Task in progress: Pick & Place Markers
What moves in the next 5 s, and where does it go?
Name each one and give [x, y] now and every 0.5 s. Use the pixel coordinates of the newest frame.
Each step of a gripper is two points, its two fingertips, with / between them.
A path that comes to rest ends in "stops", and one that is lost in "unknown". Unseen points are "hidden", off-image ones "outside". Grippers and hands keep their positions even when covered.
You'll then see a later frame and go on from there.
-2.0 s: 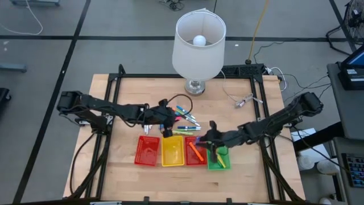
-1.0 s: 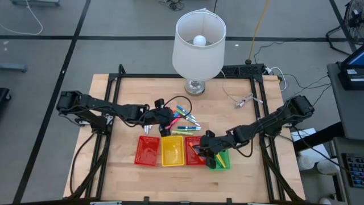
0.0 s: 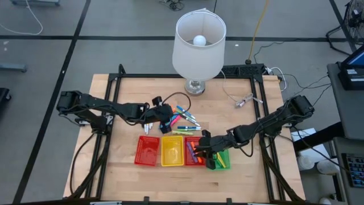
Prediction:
robot's left gripper: [172, 111]/[173, 114] [175, 118]/[175, 122] [176, 124]/[177, 130] [179, 130]/[178, 137] [177, 129]/[176, 137] [176, 131]/[176, 134] [176, 127]/[176, 130] [173, 121]/[173, 124] [174, 125]/[173, 129] stops
robot's right gripper: [193, 155]/[193, 152] [193, 154]/[193, 151] [192, 153]/[192, 150] [192, 151]/[192, 148] [192, 151]/[192, 148] [192, 151]/[192, 148] [192, 151]/[192, 148] [193, 151]/[193, 148] [191, 135]/[191, 131] [185, 132]/[186, 123] [188, 128]/[189, 119]

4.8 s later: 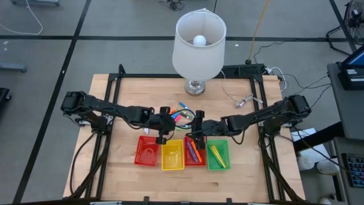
light green highlighter: [182, 128] [186, 129] [191, 126] [191, 126] [191, 126] [192, 126] [194, 126] [197, 128] [198, 135] [200, 149] [203, 153]
robot's left gripper: [174, 125]/[173, 129] [180, 128]/[179, 131] [191, 125]/[190, 129] [191, 124]/[190, 128] [190, 125]/[189, 129] [190, 126]/[189, 129] [188, 127]/[187, 130] [188, 126]/[187, 130] [185, 122]/[183, 133] [179, 107]/[180, 119] [179, 107]/[180, 119]
robot's right gripper: [185, 134]/[185, 125] [200, 119]/[202, 110] [200, 119]/[203, 110] [189, 132]/[190, 122] [188, 130]/[188, 122] [188, 127]/[188, 125] [191, 128]/[191, 126] [192, 129]/[192, 127] [192, 132]/[193, 129] [194, 151]/[194, 149] [198, 158]/[198, 156]

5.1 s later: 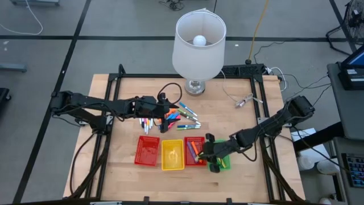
light green highlighter: [204, 153] [201, 155] [199, 158] [197, 160] [196, 157] [190, 154] stops
robot's left gripper: [179, 107]/[180, 119] [179, 107]/[180, 119] [179, 107]/[180, 119] [179, 107]/[180, 119] [179, 107]/[180, 119] [179, 107]/[180, 119] [176, 108]/[178, 118] [163, 108]/[168, 116] [163, 109]/[167, 116] [163, 112]/[166, 119] [164, 115]/[165, 117]
robot's right gripper: [198, 158]/[198, 155] [198, 159]/[198, 155] [199, 161]/[198, 157] [206, 162]/[206, 162] [205, 156]/[205, 156] [203, 158]/[203, 158] [201, 151]/[201, 151] [204, 139]/[204, 139] stops

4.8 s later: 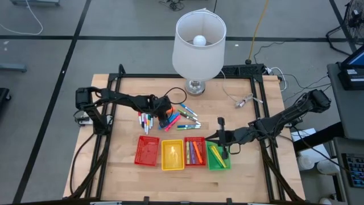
orange highlighter: [166, 114] [166, 113] [173, 112] [182, 125] [182, 135] [179, 143] [177, 150] [177, 150] [177, 149] [180, 148] [184, 146]
robot's left gripper: [164, 114]/[165, 118] [164, 114]/[165, 116] [170, 110]/[170, 113] [182, 125]/[182, 128] [182, 138]/[182, 141] [177, 149]/[177, 152] [177, 149]/[177, 153] [177, 149]/[177, 153] [177, 149]/[177, 153] [180, 143]/[179, 147] [185, 145]/[185, 148]
robot's right gripper: [205, 139]/[205, 139] [205, 139]/[205, 139] [205, 139]/[205, 139] [205, 139]/[205, 139] [206, 139]/[206, 139] [206, 139]/[206, 139] [206, 139]/[206, 139] [206, 139]/[206, 139] [206, 139]/[206, 139] [200, 135]/[200, 135] [194, 144]/[194, 137]

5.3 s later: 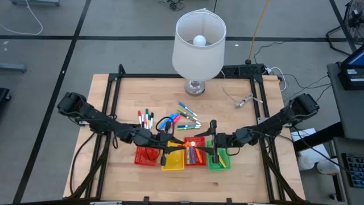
orange highlighter: [187, 145] [189, 147] [190, 149] [190, 150] [190, 149] [190, 149] [193, 150] [201, 152] [198, 153] stops
robot's left gripper: [186, 145]/[186, 148] [189, 147]/[188, 150] [189, 149]/[188, 152] [188, 150]/[188, 153] [188, 150]/[187, 153] [189, 148]/[187, 154] [179, 138]/[178, 151] [168, 134]/[167, 148] stops
robot's right gripper: [195, 147]/[195, 136] [190, 150]/[190, 140] [190, 153]/[189, 144] [188, 152]/[187, 146] [187, 151]/[187, 148] [187, 151]/[187, 149] [189, 149]/[189, 147] [198, 155]/[198, 153] [195, 153]/[194, 150] [194, 157]/[193, 150] [193, 161]/[191, 154]

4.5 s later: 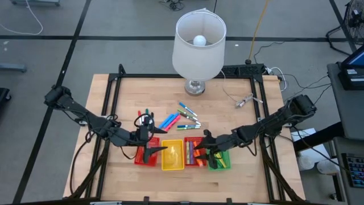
robot's left gripper: [168, 133]/[168, 147] [167, 133]/[167, 147] [166, 132]/[167, 146] [166, 112]/[170, 125] [170, 102]/[175, 114] [172, 103]/[176, 115] [172, 102]/[176, 114] [173, 93]/[177, 105] [172, 92]/[177, 103] [174, 96]/[178, 108] [176, 109]/[179, 120]
robot's right gripper: [194, 157]/[193, 150] [193, 161]/[191, 154] [194, 164]/[191, 157] [197, 147]/[195, 139] [200, 130]/[201, 123] stops

